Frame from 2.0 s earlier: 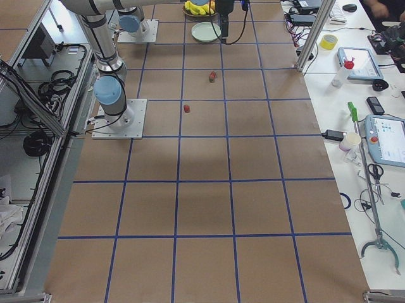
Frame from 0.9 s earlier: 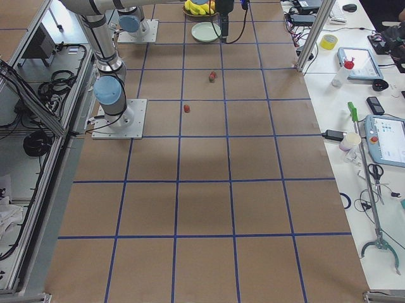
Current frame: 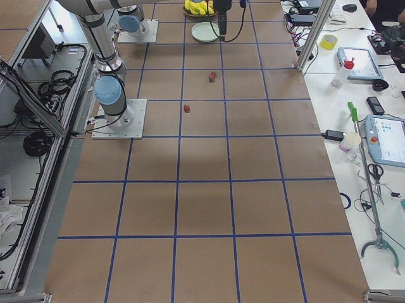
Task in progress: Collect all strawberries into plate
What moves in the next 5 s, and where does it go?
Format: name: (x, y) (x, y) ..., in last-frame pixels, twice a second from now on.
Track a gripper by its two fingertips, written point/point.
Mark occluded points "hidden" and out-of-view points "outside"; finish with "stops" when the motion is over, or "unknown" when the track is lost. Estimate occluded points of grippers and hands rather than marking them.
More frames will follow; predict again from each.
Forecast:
robot's right gripper: (221, 29)/(222, 41) (221, 28)/(222, 40) (221, 28)/(222, 40) (222, 28)/(223, 40) (221, 28)/(222, 41) (221, 29)/(222, 41) (227, 36)/(228, 49) (223, 51)/(226, 62) (217, 66)/(221, 76) (214, 68)/(217, 77) (211, 72)/(214, 78)

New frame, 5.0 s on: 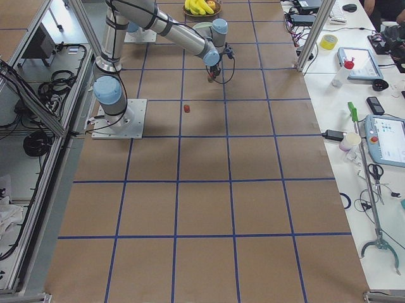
red strawberry: (214, 74) (214, 68) (209, 59) (208, 59) (208, 59) hidden hidden hidden hidden hidden (208, 59)
red strawberry: (210, 78) (209, 78) (209, 78) (209, 78) (209, 78) (209, 78) (209, 78) (209, 78) (210, 73) (210, 67) (211, 63)
robot's right gripper: (211, 72)/(214, 78) (213, 68)/(215, 72) (208, 57)/(209, 61) (207, 53)/(209, 61) (214, 59)/(216, 70) (210, 70)/(211, 80) (207, 73)/(208, 83) (209, 74)/(210, 79) (210, 58)/(211, 63) (209, 55)/(209, 65) (209, 56)/(210, 67)

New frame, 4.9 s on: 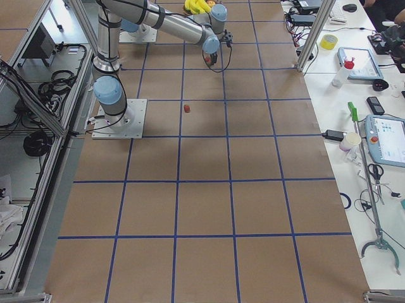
red strawberry: (208, 59) hidden hidden (208, 59) hidden hidden hidden hidden hidden (211, 47) hidden
red strawberry: (187, 109) (187, 109) (187, 109) (187, 109) (192, 107) (198, 105) (202, 106) (204, 107) (204, 106) (205, 99) (210, 81)
robot's left gripper: outside outside outside/(219, 4) (215, 29)/(214, 33) (211, 46)/(210, 50) (209, 54)/(207, 58) (208, 56)/(206, 60) (207, 57)/(206, 61) (208, 58)/(207, 60) (214, 48)/(213, 51) (216, 30)/(216, 32)
robot's right gripper: (209, 54)/(211, 65) (202, 74)/(204, 85) (192, 102)/(193, 113) (187, 106)/(188, 117) (187, 111)/(188, 114) (196, 105)/(196, 106) (199, 102)/(199, 106) (203, 98)/(205, 109) (201, 102)/(202, 109) (202, 102)/(203, 107) (212, 85)/(213, 90)

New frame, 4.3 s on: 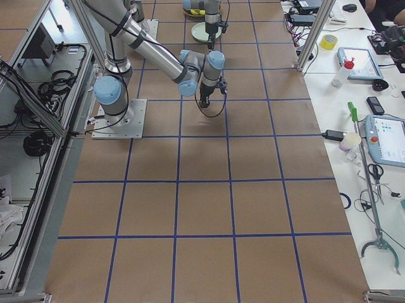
red strawberry: (211, 47) hidden hidden hidden hidden hidden hidden (213, 29) (213, 29) hidden hidden
red strawberry: (203, 105) (208, 87) (213, 69) (217, 53) (215, 55) stops
robot's left gripper: (211, 54)/(210, 56) (217, 35)/(216, 37) (214, 24)/(214, 27) (209, 25)/(209, 27) (208, 23)/(207, 27) (211, 17)/(210, 24) (213, 19)/(213, 26) (217, 32)/(219, 39) (215, 47)/(219, 55) (214, 53)/(217, 59) (215, 55)/(216, 58)
robot's right gripper: (201, 103)/(202, 108) (209, 93)/(209, 97) (217, 68)/(217, 72) (217, 50)/(217, 55) (213, 49)/(213, 54) (213, 40)/(213, 51) (216, 32)/(217, 43) stops

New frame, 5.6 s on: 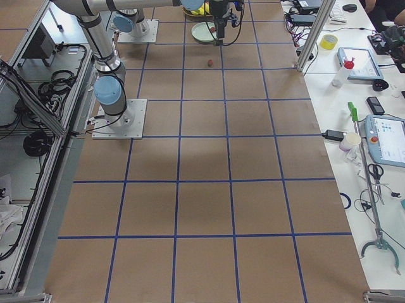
robot's left gripper: (217, 38)/(217, 41) (214, 24)/(213, 27) (209, 29)/(208, 32) (210, 26)/(209, 33) (209, 37)/(211, 46) (208, 51)/(211, 59) (208, 56)/(212, 64) (208, 59)/(211, 67) (207, 62)/(210, 68) (208, 64)/(209, 67) (216, 50)/(217, 53)

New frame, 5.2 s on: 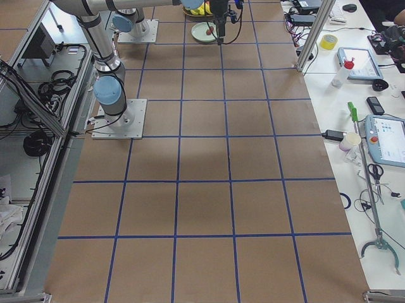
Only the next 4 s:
robot's left gripper: (218, 40)/(219, 43) (218, 25)/(218, 28) (212, 29)/(211, 32) (212, 24)/(212, 30) outside/(216, 6) outside outside stops

